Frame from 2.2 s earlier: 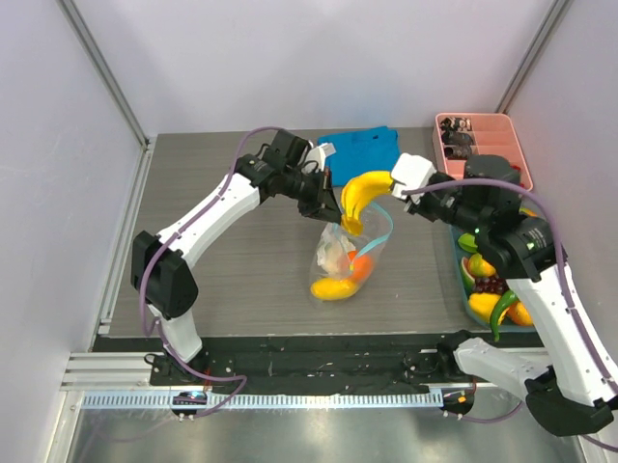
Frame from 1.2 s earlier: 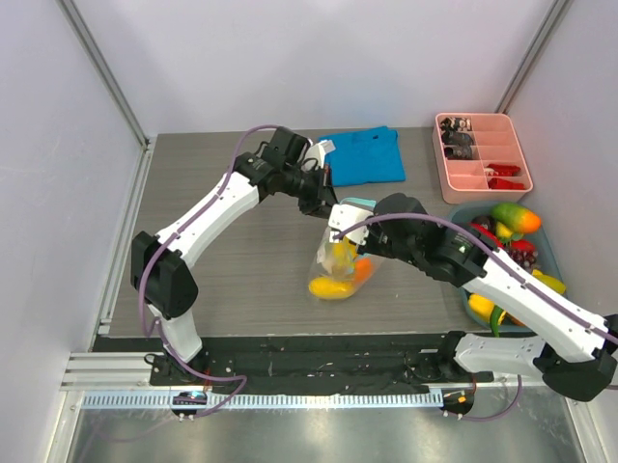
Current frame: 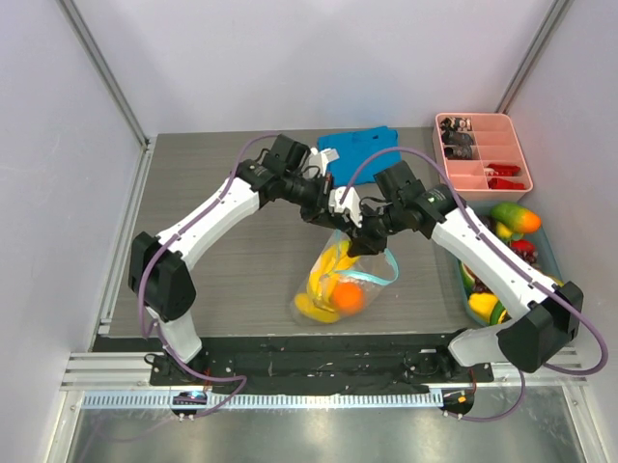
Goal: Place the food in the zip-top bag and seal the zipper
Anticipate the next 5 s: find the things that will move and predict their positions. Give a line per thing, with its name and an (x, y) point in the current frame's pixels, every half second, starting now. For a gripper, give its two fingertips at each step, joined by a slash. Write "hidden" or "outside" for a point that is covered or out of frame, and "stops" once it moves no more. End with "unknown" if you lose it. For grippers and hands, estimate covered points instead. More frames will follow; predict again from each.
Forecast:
clear zip-top bag with blue zipper: (343, 277) (344, 270) (343, 267) (345, 268) (348, 267) stops
yellow banana bunch: (329, 273) (335, 273) (335, 273) (338, 274) stops
red chili pepper: hidden hidden hidden hidden hidden (482, 235) (481, 235) (480, 236) (480, 229) (482, 202) (413, 185)
orange fruit: (348, 297) (348, 291) (348, 291) (355, 289) (360, 287) stops
yellow mango: (315, 308) (318, 303) (318, 303) (334, 306) (346, 308) stops
robot's left gripper: (347, 228)/(347, 228) (344, 227)/(344, 227) (342, 226)/(342, 226) (339, 242)/(339, 242) (331, 237)/(331, 237) stops
robot's right gripper: (349, 252)/(349, 248) (351, 237)/(364, 212) (376, 266)/(390, 255) (359, 244)/(359, 244) (359, 239)/(376, 231) (448, 210)/(478, 201) (488, 232)/(507, 221) (484, 237)/(501, 227) (483, 247)/(492, 242) (492, 211)/(501, 204) (434, 191)/(436, 176)

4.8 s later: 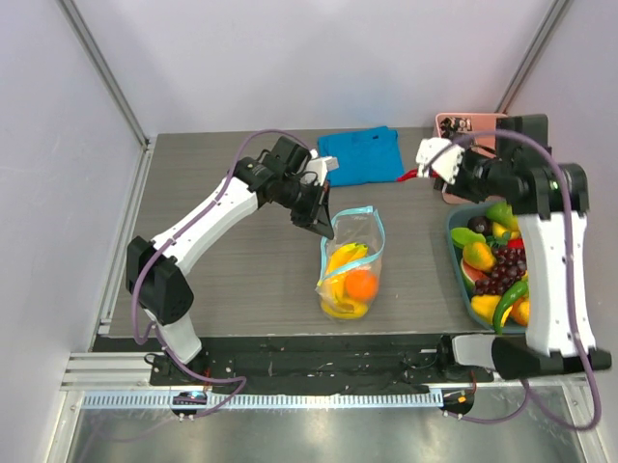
yellow banana bunch: (342, 272) (342, 272) (342, 272) (342, 272) (342, 272) (344, 270) (344, 270) (342, 265) (340, 262) stops
red chili pepper: (423, 175) (389, 209) (359, 234) (344, 248) (339, 282) (337, 285) (336, 285) (331, 280) (328, 276) (327, 274) (330, 270)
yellow mango: (343, 308) (343, 308) (343, 308) (343, 308) (341, 307) (336, 304) (336, 304) (339, 300) stops
robot's left gripper: (333, 236)/(333, 236) (334, 236)/(334, 236) (334, 235)/(334, 235) (334, 236)/(334, 236) (334, 233)/(334, 233) (337, 234)/(337, 234) (339, 236)/(339, 236) (344, 228)/(345, 228) (281, 225)/(295, 232) (298, 262)/(307, 275) (317, 262)/(321, 268)
robot's right gripper: (452, 184)/(457, 170) (398, 212)/(392, 200) (380, 215)/(371, 207) (380, 223)/(361, 205) (379, 197)/(372, 168) (369, 217)/(390, 197) (377, 242)/(396, 241) (364, 251)/(364, 251) (368, 249)/(368, 249) stops

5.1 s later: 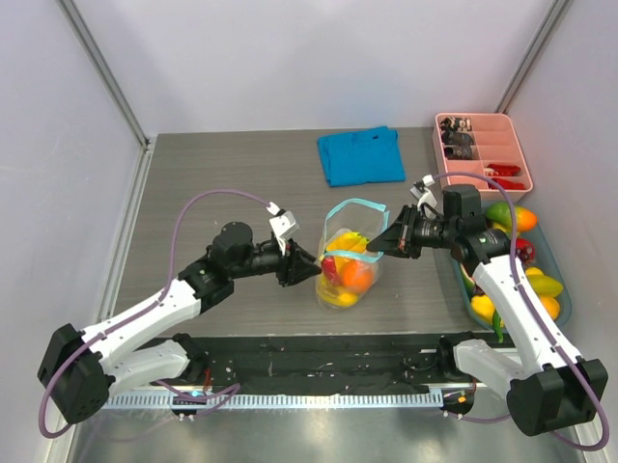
clear zip-top bag with blue zipper: (351, 254) (348, 256) (345, 260) (340, 264) (338, 266) (338, 266) (336, 268) (333, 271) (331, 273) (328, 273) (325, 272)
yellow banana bunch: (343, 257) (338, 257) (334, 260) (329, 264) (326, 267) (326, 267) (323, 269) (322, 268) (322, 268) (320, 266) (317, 265)
red chili pepper: (330, 269) (329, 268) (327, 271) (325, 274) (324, 277) (323, 277) (322, 277) (320, 274) (318, 271) (314, 268) (311, 266)
orange fruit: (356, 275) (353, 277) (350, 281) (346, 285) (345, 287) (344, 287) (342, 288) (338, 288) (335, 287) (331, 285) (327, 283)
yellow mango: (338, 295) (330, 295) (325, 298) (320, 302) (319, 303) (319, 303) (315, 302) (311, 301) (306, 299) (302, 296) (300, 293)
robot's left gripper: (317, 262)/(321, 269) (320, 265)/(320, 265) (319, 265)/(319, 265) (319, 268)/(319, 268) (316, 270)/(316, 270) (316, 269)/(316, 269) (313, 267)/(313, 267) (307, 264)/(307, 264) (302, 260)/(302, 260) (296, 256)/(296, 256) (288, 254)/(288, 254)
robot's right gripper: (369, 246)/(369, 246) (369, 245)/(370, 245) (380, 227)/(396, 214) (348, 253)/(349, 222) (318, 257)/(313, 237) (312, 264)/(308, 251) (307, 257)/(307, 257) (313, 253)/(312, 252) (337, 244)/(337, 244) (367, 240)/(367, 239) (392, 241)/(392, 240)

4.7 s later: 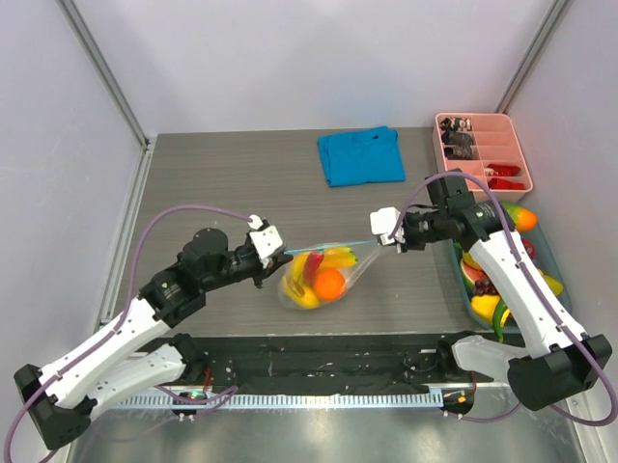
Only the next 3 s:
clear zip-top bag with blue zipper: (325, 272) (325, 271) (324, 218) (319, 235) (315, 253) (318, 262) (320, 263)
yellow banana bunch: (318, 265) (317, 264) (318, 211) (319, 233) (321, 257) (322, 266) (322, 267)
red chili pepper: (312, 267) (310, 265) (305, 211) (304, 236) (303, 263) (304, 273) (304, 275)
orange fruit: (328, 284) (326, 283) (324, 233) (326, 245) (327, 258) (326, 264) (325, 265)
yellow mango: (300, 294) (299, 292) (301, 248) (297, 242) (293, 237) stops
robot's left gripper: (291, 255)/(291, 255) (286, 253)/(286, 253) (281, 193)/(281, 193) (283, 207)/(283, 207) (279, 264)/(279, 265) (261, 272)/(266, 307) (223, 181)/(254, 200)
robot's right gripper: (383, 239)/(383, 239) (392, 241)/(392, 241) (382, 179)/(382, 178) (370, 216)/(370, 216) (366, 275)/(366, 275) (370, 311)/(367, 277) (378, 231)/(407, 204)

